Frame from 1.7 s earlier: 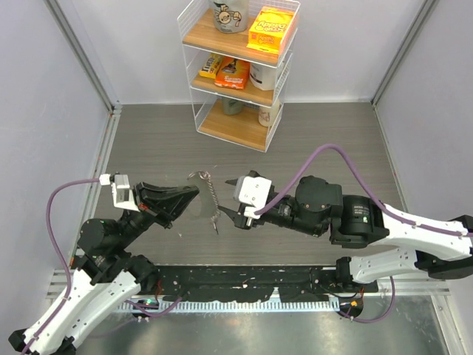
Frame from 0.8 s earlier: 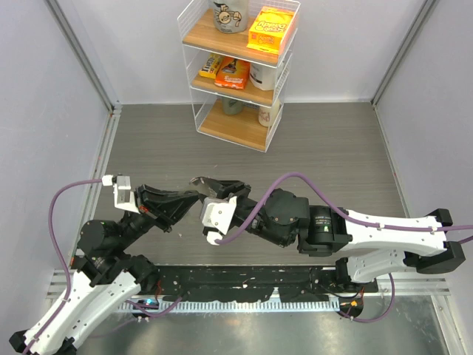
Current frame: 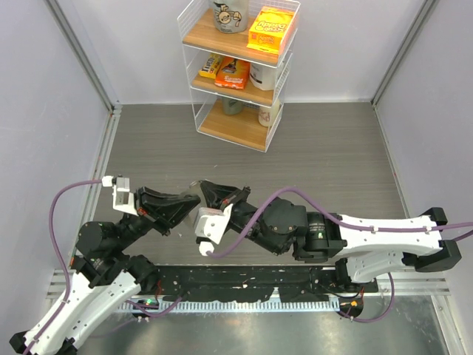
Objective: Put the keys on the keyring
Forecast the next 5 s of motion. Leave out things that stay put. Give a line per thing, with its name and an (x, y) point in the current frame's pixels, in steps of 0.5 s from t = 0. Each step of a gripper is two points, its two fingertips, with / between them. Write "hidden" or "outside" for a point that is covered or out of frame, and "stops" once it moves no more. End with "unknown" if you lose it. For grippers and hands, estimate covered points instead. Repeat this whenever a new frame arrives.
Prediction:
metal keyring plate with rings: (194, 204) (193, 211) (195, 223) (198, 241) (197, 253) (199, 253) (200, 240) (201, 236) stops
robot's left gripper: (199, 197)/(199, 197) (201, 202)/(201, 202) (200, 219)/(200, 219) (197, 230)/(197, 230) (193, 254)/(193, 254) (196, 250)/(196, 250) (199, 232)/(199, 232) (198, 227)/(198, 227) stops
robot's right gripper: (203, 183)/(203, 182) (205, 184)/(205, 184) (218, 174)/(228, 167) (258, 174)/(284, 147) (257, 232)/(264, 194) (230, 258)/(231, 233) (217, 244)/(221, 223) (218, 229)/(225, 209) (212, 232)/(218, 212) (212, 225)/(214, 219) (212, 224)/(213, 223)

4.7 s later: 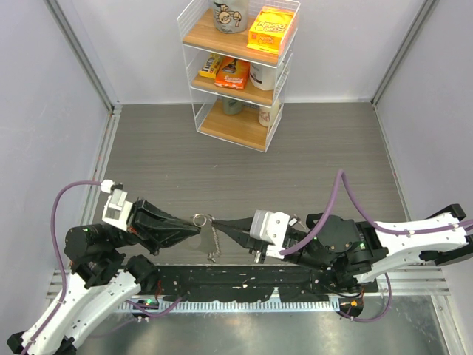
metal keyring plate with rings: (202, 236) (210, 241) (222, 254) (226, 267) (218, 272) (221, 255) (216, 256) (214, 256) (214, 255) (223, 241) (225, 241)
key with green tag: hidden hidden hidden hidden hidden hidden (228, 254) hidden hidden (235, 233) (235, 233)
robot's left gripper: (199, 227)/(199, 227) (200, 230)/(199, 233) (199, 237)/(196, 249) (195, 231)/(189, 250) (199, 233)/(192, 251) (207, 240)/(199, 255) (212, 242)/(206, 253) (211, 244)/(209, 248) (215, 241)/(215, 241) (223, 231)/(223, 231) (223, 229)/(223, 229)
robot's right gripper: (212, 223)/(213, 222) (217, 228)/(217, 227) (226, 249)/(226, 248) (233, 254)/(232, 254) (222, 258)/(222, 258) (218, 250)/(218, 250) (214, 245)/(214, 245) (212, 243)/(212, 243) (216, 244)/(216, 242) (234, 243)/(234, 226) (256, 208)/(264, 193)

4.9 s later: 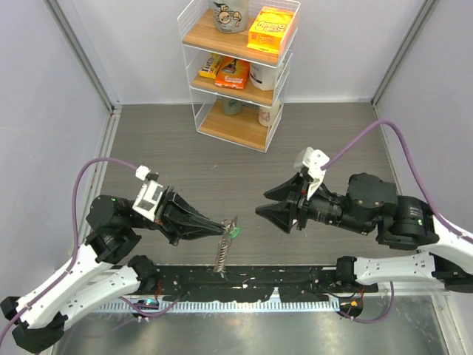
key with black tag: (296, 223) (296, 223) (296, 223) (296, 223) (296, 223) (296, 223) (296, 223) (296, 223) (294, 224) (289, 225) (286, 219)
robot's right gripper: (255, 209)/(263, 194) (274, 215)/(288, 208) (281, 213)/(297, 209) (280, 212)/(295, 210) (283, 216)/(296, 216) (286, 214)/(295, 214) (287, 216)/(298, 216) (289, 216)/(301, 216) (290, 218)/(297, 218) (293, 220)/(293, 220) (288, 209)/(288, 209)

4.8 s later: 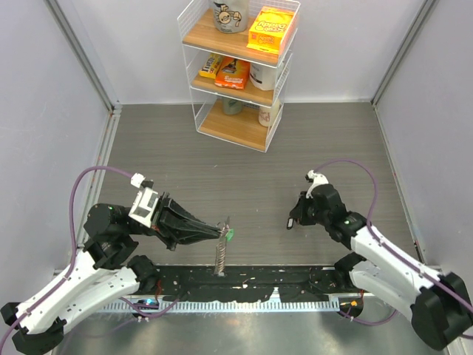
metal keyring plate with rings: (222, 244) (223, 243) (224, 243) (226, 244) (225, 251) stops
key with black tag: (291, 221) (275, 215) (273, 211) (262, 217) (251, 222) (240, 230) (234, 236) (235, 239) (235, 242) (233, 241) (234, 245)
key with green tag: (230, 234) (231, 232) (231, 232) (235, 234) (235, 243) (234, 246) (233, 247) (232, 247) (231, 248) (233, 247) hidden
robot's left gripper: (219, 232)/(219, 232) (221, 229)/(221, 229) (222, 228)/(222, 228) (224, 230)/(224, 230) (223, 239)/(223, 239) stops
robot's right gripper: (292, 214)/(292, 214) (276, 208)/(277, 208) (277, 202)/(277, 202) (265, 206)/(265, 206) (252, 214)/(252, 213) (241, 228)/(241, 228) (233, 232)/(233, 231) (228, 234)/(228, 234) (228, 237)/(227, 236) (228, 240)/(228, 239) (232, 241)/(231, 240)

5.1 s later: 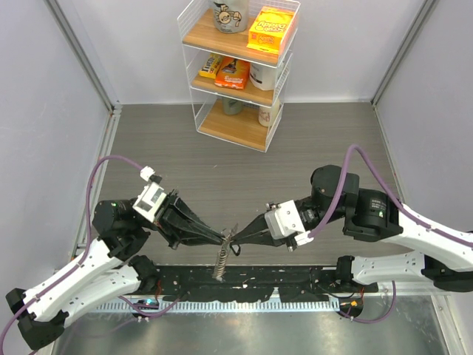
metal keyring plate with rings: (224, 252) (225, 250) (220, 240) (218, 234) (216, 232) (215, 231) (213, 232) (217, 235) (223, 248) (219, 262) (212, 266)
key with black tag: (235, 247) (231, 244) (226, 236) (224, 231) (221, 229) (221, 229) (220, 230) (222, 231) (230, 242) (229, 256) (222, 262)
key with green tag: hidden (237, 240) (230, 230) hidden hidden hidden (222, 231) hidden hidden hidden hidden
robot's left gripper: (223, 239)/(223, 239) (223, 237)/(223, 237) (217, 227)/(217, 227) (214, 219)/(214, 219) (212, 216)/(212, 216) (211, 215)/(211, 215) (209, 216)/(209, 216) (210, 216)/(209, 223) (208, 221)/(204, 237) (210, 237)/(207, 248) (209, 243)/(207, 252)
robot's right gripper: (232, 243)/(231, 240) (246, 247)/(241, 230) (234, 230)/(234, 221) (224, 227)/(224, 217) (220, 225)/(220, 218) (216, 223)/(216, 218) (214, 220)/(214, 219) (217, 225)/(217, 224) (224, 235)/(224, 235) (220, 254)/(220, 254) (213, 256)/(213, 256)

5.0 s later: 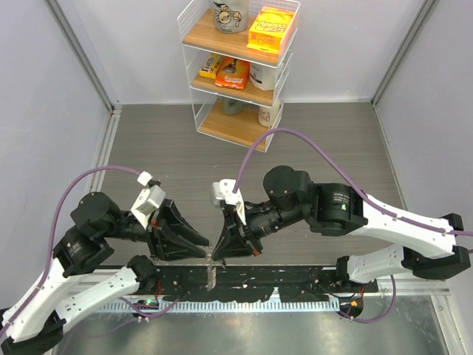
metal keyring plate with rings: (211, 266) (211, 269) (211, 267) (208, 265) (206, 264) (205, 263) (205, 257) (209, 252) (206, 249) stops
key with black tag: (221, 263) (219, 263) (218, 263) (215, 260) (213, 256) (212, 255) (211, 252) (213, 244) stops
key with green tag: hidden hidden hidden hidden hidden (210, 257) hidden (214, 235) (213, 236) hidden hidden
robot's left gripper: (209, 244)/(206, 253) (206, 246)/(204, 254) (204, 246)/(202, 254) (204, 246)/(201, 255) (203, 246)/(201, 254) (202, 250)/(202, 250) (202, 246)/(202, 246) (203, 237)/(203, 237) (199, 235)/(199, 235) (202, 234)/(202, 234) (203, 233)/(203, 233)
robot's right gripper: (213, 256)/(213, 256) (211, 256)/(211, 255) (212, 257)/(212, 257) (208, 254)/(208, 254) (206, 251)/(206, 251) (205, 250)/(205, 250) (205, 250)/(205, 244) (223, 242)/(222, 226) (222, 240)/(219, 223) (216, 238)/(213, 222) (211, 236)/(209, 229)

